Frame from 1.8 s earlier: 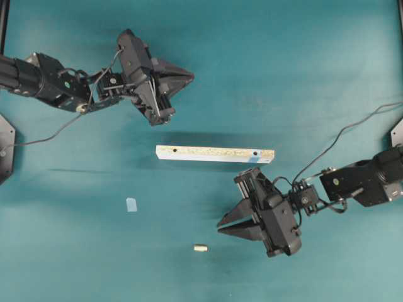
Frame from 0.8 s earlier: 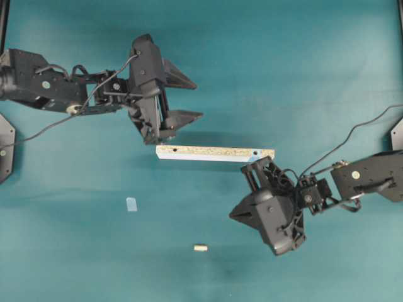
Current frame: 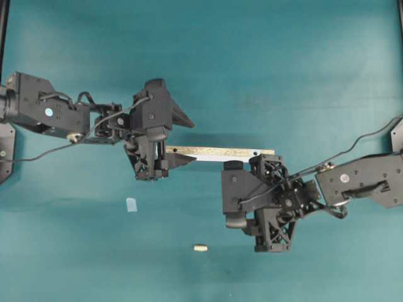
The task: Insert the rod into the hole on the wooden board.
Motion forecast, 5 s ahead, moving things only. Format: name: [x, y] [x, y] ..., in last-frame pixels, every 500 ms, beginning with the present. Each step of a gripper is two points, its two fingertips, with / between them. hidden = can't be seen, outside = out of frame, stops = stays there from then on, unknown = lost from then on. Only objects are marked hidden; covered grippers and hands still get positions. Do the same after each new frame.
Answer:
robot's left gripper: [189, 122]/[193, 162] [180, 127]/[182, 166] [177, 129]/[180, 168] [187, 128]/[190, 166] [185, 128]/[188, 167] [181, 129]/[183, 168] stops
robot's right gripper: [231, 228]/[232, 199] [228, 226]/[231, 196] [212, 231]/[217, 202] [205, 239]/[211, 211] [188, 250]/[194, 221] [183, 260]/[188, 231] [183, 260]/[188, 231] [181, 261]/[186, 233] [182, 260]/[187, 233] [183, 255]/[186, 243] [185, 256]/[186, 247]

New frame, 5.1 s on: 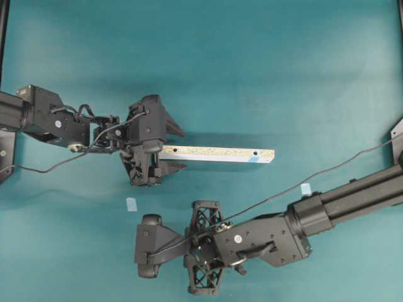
small wooden rod: hidden hidden hidden [196, 202] [216, 178] [226, 161] [231, 162] [242, 160] [252, 154] [259, 141] [258, 144]
robot's left gripper: [180, 130]/[183, 168] [180, 131]/[183, 169] [180, 131]/[183, 169] [180, 130]/[183, 169] [186, 129]/[188, 168] [187, 132]/[189, 170] [194, 137]/[195, 167] [193, 143]/[194, 165] [192, 149]/[192, 161] stops
robot's right gripper: [184, 255]/[185, 250] [179, 251]/[180, 246] [167, 235]/[168, 230] [188, 208]/[188, 203] [214, 181]/[214, 176] [224, 165]/[224, 160] [229, 165]/[229, 161] [243, 166]/[242, 161] [251, 160]/[251, 156] [261, 144]/[260, 139] [260, 147]/[260, 142]

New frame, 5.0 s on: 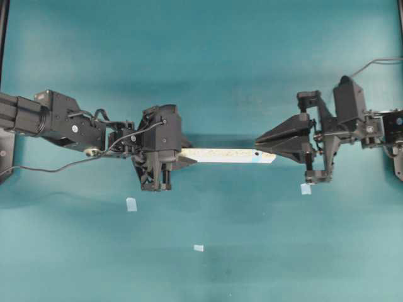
small wooden rod: [258, 143] [254, 148] [252, 149] [251, 150] [253, 150] stops
robot's right gripper: [260, 146]/[260, 142] [256, 150]/[255, 145] [255, 151]/[254, 147] [253, 152]/[252, 148] [254, 152]/[254, 148] [257, 153]/[257, 149] [258, 156]/[258, 152] [265, 157]/[264, 153] [260, 159]/[260, 155] stops

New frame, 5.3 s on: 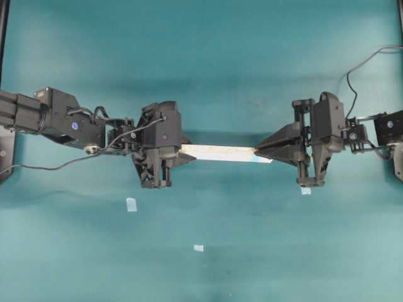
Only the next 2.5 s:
robot's left gripper: [190, 146]/[190, 158] [189, 146]/[189, 158] [188, 146]/[189, 158] [186, 135]/[187, 169] [185, 132]/[185, 169] [169, 127]/[169, 166]
robot's right gripper: [263, 158]/[262, 154] [260, 163]/[259, 152] [258, 172]/[257, 136] [260, 169]/[259, 133] [261, 168]/[260, 131] [266, 164]/[265, 127]

